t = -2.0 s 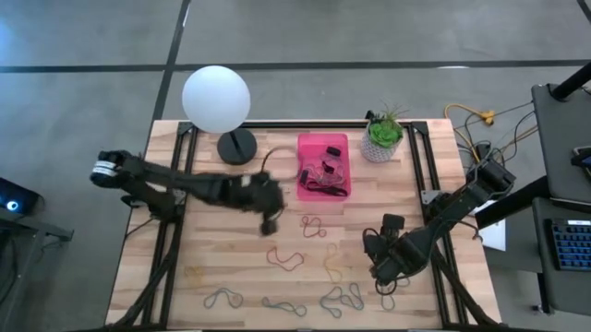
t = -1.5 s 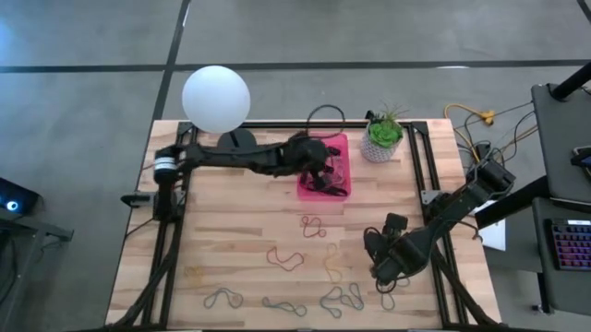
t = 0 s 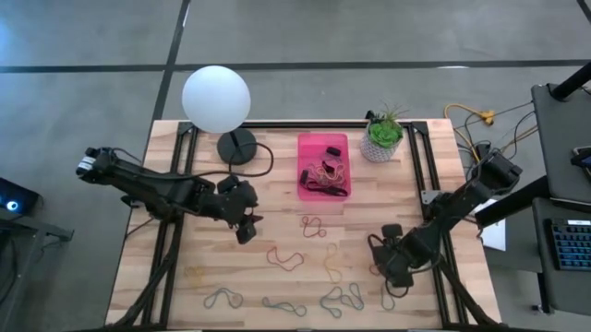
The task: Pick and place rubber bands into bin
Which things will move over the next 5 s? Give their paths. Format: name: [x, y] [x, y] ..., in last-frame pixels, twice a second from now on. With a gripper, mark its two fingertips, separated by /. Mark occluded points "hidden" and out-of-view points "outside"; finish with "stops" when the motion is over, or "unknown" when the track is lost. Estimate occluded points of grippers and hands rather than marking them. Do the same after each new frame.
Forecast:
red rubber band: [383, 267] [383, 267] [383, 267] [382, 267] hidden hidden [324, 172] stops
robot's left gripper: [259, 205]/[263, 216] [258, 204]/[262, 215] [259, 204]/[263, 215] [260, 204]/[264, 215] [260, 204]/[264, 215] [260, 204]/[264, 215] [258, 209]/[261, 220] [230, 226]/[236, 235] [201, 269]/[206, 280] [194, 285]/[205, 288] [193, 277]/[203, 280]
robot's right gripper: [388, 266]/[386, 255] [391, 267]/[390, 256] [390, 267]/[390, 263] [390, 265]/[390, 264] [374, 250]/[374, 250] [345, 174]/[345, 174] [328, 175]/[330, 173] [326, 194]/[330, 183] [334, 197]/[337, 186] [329, 195]/[332, 185] [328, 195]/[332, 185]

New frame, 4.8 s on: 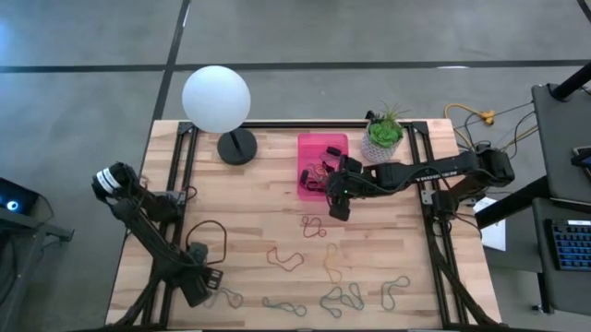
robot's left gripper: [193, 277]/[203, 280] [195, 276]/[201, 278] [207, 268]/[207, 268] [197, 270]/[200, 271] [195, 271]/[204, 276] [199, 273]/[202, 275] [204, 273]/[204, 273] [239, 256]/[239, 256] [288, 194]/[288, 194] [318, 162]/[318, 162] [313, 171]/[316, 179]
robot's right gripper: [329, 195]/[332, 185] [328, 195]/[332, 185] [328, 195]/[332, 185] [328, 195]/[332, 185] [328, 195]/[332, 185] [329, 195]/[333, 185] [331, 197]/[335, 187] [331, 202]/[335, 192] [352, 207]/[357, 197] [358, 213]/[365, 203] [360, 216]/[365, 206]

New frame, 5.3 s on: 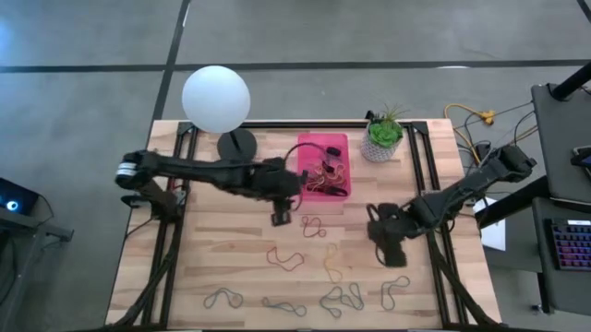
gray-green rubber band: [393, 291] [393, 291] [393, 291] [393, 291] [392, 291] [387, 278] [367, 241] [344, 198] hidden [330, 184] [330, 184]
robot's left gripper: [293, 188]/[294, 197] [268, 209]/[271, 218] [270, 211]/[273, 220] [272, 211]/[274, 220] [273, 211]/[276, 220] [273, 211]/[276, 220] [272, 210]/[275, 218] [272, 209]/[274, 217] [271, 209]/[275, 217] [270, 227]/[270, 235] [278, 257]/[275, 264]
robot's right gripper: [380, 249]/[378, 237] [398, 284]/[395, 274] [394, 297]/[392, 284] [392, 287]/[390, 277] [391, 287]/[391, 282] [389, 267]/[389, 267] [363, 202]/[363, 202] [338, 168]/[338, 168] [327, 187]/[328, 184] [334, 205]/[334, 193] [345, 215]/[345, 203]

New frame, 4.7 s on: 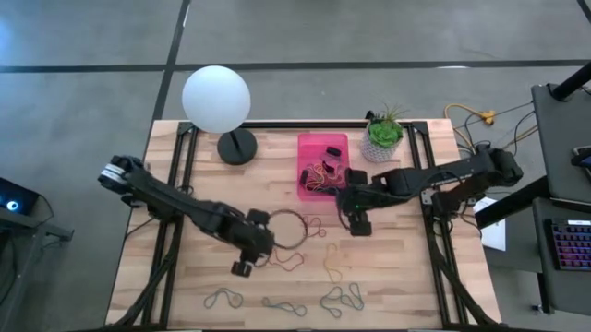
red rubber band: [284, 259] [284, 259] [284, 259] [284, 259] [284, 259] [284, 259] [289, 258] [293, 257] [300, 239] [314, 204] [323, 178]
robot's left gripper: [267, 248]/[265, 255] [278, 260]/[275, 266] [280, 264]/[278, 270] [283, 256]/[281, 263] [280, 262]/[278, 268] [281, 259]/[279, 265] [285, 245]/[284, 251] [285, 249]/[285, 249] [294, 239]/[294, 239] [315, 202]/[315, 202] [320, 151]/[320, 151]
robot's right gripper: [343, 213]/[343, 201] [346, 215]/[346, 203] [354, 215]/[354, 202] [352, 215]/[352, 202] [352, 214]/[352, 201] [352, 213]/[353, 201] [356, 214]/[357, 202] [355, 215]/[356, 202] [354, 215]/[355, 202] [356, 216]/[357, 204] [362, 212]/[365, 200]

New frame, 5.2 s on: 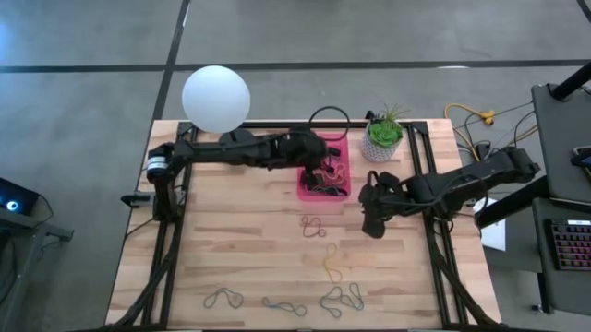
dark red rubber band: [313, 227] [313, 227] [313, 227] [313, 227] [313, 227] [313, 227] [312, 225] [312, 215] [317, 172] [314, 176] [314, 176]
robot's left gripper: [323, 152]/[324, 155] [303, 188]/[303, 197] [277, 218]/[278, 226] [258, 219]/[262, 226] [258, 217]/[261, 224] [259, 214]/[262, 221] [259, 214]/[262, 221] [259, 214]/[262, 221] [260, 211]/[263, 218] [249, 230]/[251, 238] [221, 293]/[220, 303]
robot's right gripper: [363, 212]/[367, 200] [348, 219]/[349, 206] [334, 248]/[332, 236] [323, 236]/[324, 225] [320, 236]/[321, 225] [321, 237]/[322, 229] [321, 234]/[321, 231] [316, 214]/[316, 214] [322, 152]/[322, 151] [319, 181]/[322, 170] [320, 195]/[321, 181]

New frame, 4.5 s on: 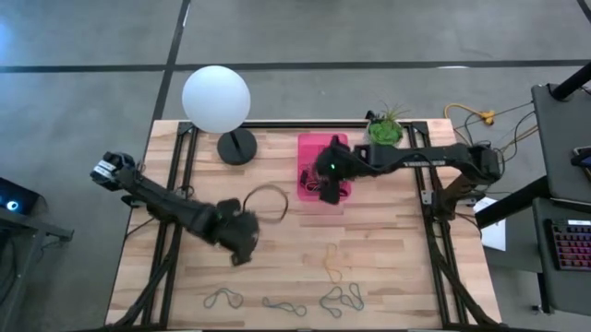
gray-green rubber band: [223, 298] [223, 298] [223, 298] [223, 298] [225, 298] [228, 295] [242, 265] [285, 205] [317, 170] stops
robot's left gripper: [249, 230]/[251, 238] [221, 293]/[220, 303] [220, 291]/[223, 299] [221, 291]/[222, 299] [222, 289]/[222, 294] [224, 293]/[224, 293] [235, 265]/[235, 265] [293, 184]/[293, 184] [323, 163]/[324, 165] [308, 181]/[311, 192] [283, 226]/[286, 238]
robot's right gripper: [319, 181]/[322, 170] [320, 195]/[321, 181] [317, 195]/[319, 181] [316, 194]/[318, 180] [317, 193]/[320, 180] [317, 193]/[320, 180] [321, 194]/[323, 181] [342, 194]/[346, 181] [362, 197]/[367, 186] [371, 228]/[368, 214] [376, 282]/[368, 269]

